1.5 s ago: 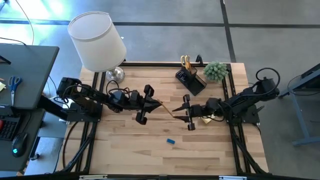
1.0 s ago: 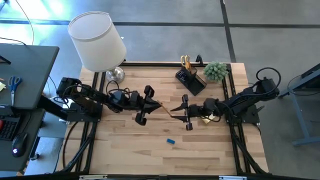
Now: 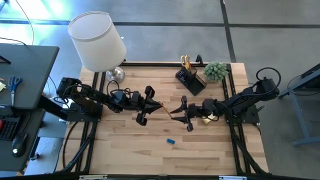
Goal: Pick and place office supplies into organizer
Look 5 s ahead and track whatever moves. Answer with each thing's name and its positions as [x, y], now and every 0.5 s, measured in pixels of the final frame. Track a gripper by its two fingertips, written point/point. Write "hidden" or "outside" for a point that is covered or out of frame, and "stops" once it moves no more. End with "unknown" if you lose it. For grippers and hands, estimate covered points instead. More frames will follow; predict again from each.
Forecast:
wooden pencil: [166, 109] [168, 111] [171, 112] [176, 104] [179, 91] [176, 93] [174, 99] [175, 105] [176, 108] [176, 111] [176, 114]
robot's left gripper: [162, 106]/[162, 106] [163, 106]/[163, 106] [163, 107]/[163, 107] [167, 104]/[167, 104] [161, 100]/[161, 100] [163, 104]/[163, 104] [167, 105]/[167, 112] [173, 107]/[171, 114] [173, 105]/[171, 109] [173, 107]/[173, 109] [172, 109]/[172, 110]
robot's right gripper: [171, 118]/[170, 114] [166, 118]/[165, 114] [167, 117]/[167, 117] [174, 108]/[174, 108] [190, 96]/[190, 96] [186, 101]/[186, 101] [185, 107]/[185, 107] [185, 114]/[185, 113] [185, 117]/[185, 116] [185, 119]/[185, 119] [185, 119]/[185, 119]

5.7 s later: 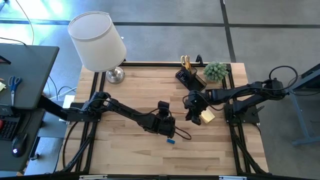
wooden pencil: [176, 112] [177, 116] [180, 119] [180, 116] [179, 115] [179, 115] [179, 115] [177, 110] [174, 99] [181, 86] [188, 73]
robot's left gripper: [168, 110]/[168, 110] [167, 114]/[167, 114] [175, 119]/[175, 119] [177, 119]/[177, 119] [176, 120]/[176, 120] [176, 120]/[176, 120] [176, 120]/[176, 120] [177, 116]/[177, 117] [171, 103]/[172, 109] [171, 103]/[172, 112] [170, 101]/[172, 110]
robot's right gripper: [186, 120]/[186, 119] [193, 119]/[193, 117] [196, 108]/[195, 105] [193, 112]/[192, 108] [188, 113]/[186, 109] [183, 119]/[179, 112] [181, 118]/[180, 116] [178, 111]/[177, 110] [179, 97]/[179, 97] [180, 90]/[180, 89] [190, 69]/[190, 69]

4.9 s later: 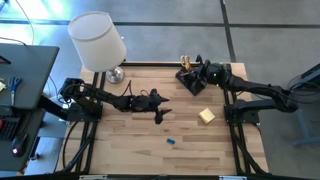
wooden pencil: [187, 73] [190, 72] [192, 71] stops
robot's left gripper: [170, 101]/[172, 110] [170, 101]/[172, 110] [170, 101]/[172, 110] [169, 102]/[171, 110] [170, 104]/[171, 113] [170, 118]/[168, 128] [170, 127]/[168, 137] [172, 139]/[169, 148] [171, 137]/[169, 146] [171, 137]/[170, 143] [170, 139]/[170, 141]
robot's right gripper: [188, 73]/[188, 73] [198, 61]/[199, 61] [195, 66]/[195, 65] [193, 68]/[194, 66] [199, 67]/[202, 63] [199, 97]/[199, 93] [191, 119]/[191, 115] [194, 126]/[193, 122] stops

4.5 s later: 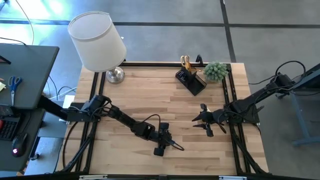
blue eraser: [170, 141] [172, 140] [174, 139] [176, 137] [176, 133] [179, 130] [180, 130] [180, 127] [180, 121] [180, 115] [183, 93]
robot's left gripper: [171, 137]/[170, 143] [170, 139]/[170, 141] [172, 138]/[172, 141] [173, 134]/[173, 136] [175, 131]/[174, 133] [178, 128]/[178, 130] [179, 129]/[179, 131] [179, 129]/[179, 131] [178, 125]/[178, 127] [174, 114]/[175, 122] [163, 113]/[165, 122]
robot's right gripper: [193, 126]/[192, 121] [193, 126]/[192, 121] [192, 128]/[191, 123] [195, 132]/[193, 127] [191, 133]/[189, 129] [185, 132]/[184, 129] [182, 131]/[181, 127] [182, 131]/[182, 129] [180, 127]/[180, 127] [180, 120]/[180, 120] [184, 94]/[184, 94]

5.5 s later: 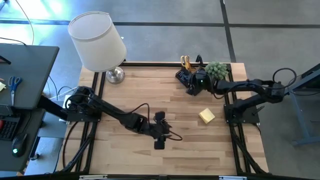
robot's left gripper: [172, 128]/[172, 135] [172, 129]/[172, 136] [172, 129]/[172, 136] [171, 130]/[171, 136] [169, 127]/[169, 133] [168, 120]/[167, 127] [158, 121]/[157, 128] [158, 122]/[157, 128] [158, 122]/[157, 129] [158, 122]/[157, 128] [157, 125]/[156, 131]
robot's right gripper: [186, 78]/[186, 78] [186, 78]/[188, 74] [187, 81]/[189, 77] [193, 92]/[194, 90] [189, 80]/[189, 78] [189, 79]/[188, 78] [187, 77]/[186, 77] [185, 78]/[185, 78] [199, 101]/[199, 101] [207, 108]/[209, 106] [208, 113]/[211, 110]

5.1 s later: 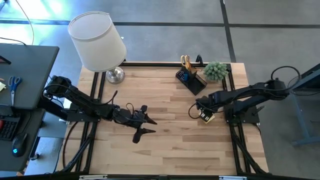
yellow sticky note pad: [206, 116] [206, 116] [206, 116] [206, 116] [206, 116] [206, 116] [206, 115] [206, 114] [205, 112] [204, 111] [199, 107]
robot's right gripper: [208, 113]/[211, 110] [198, 117]/[200, 114] [199, 122]/[200, 119] [199, 120]/[200, 117] [200, 121]/[200, 121] [198, 122]/[199, 119] [199, 123]/[200, 119] [200, 119]/[200, 119] [208, 120]/[207, 116] [207, 118]/[207, 117] [202, 114]/[202, 114]

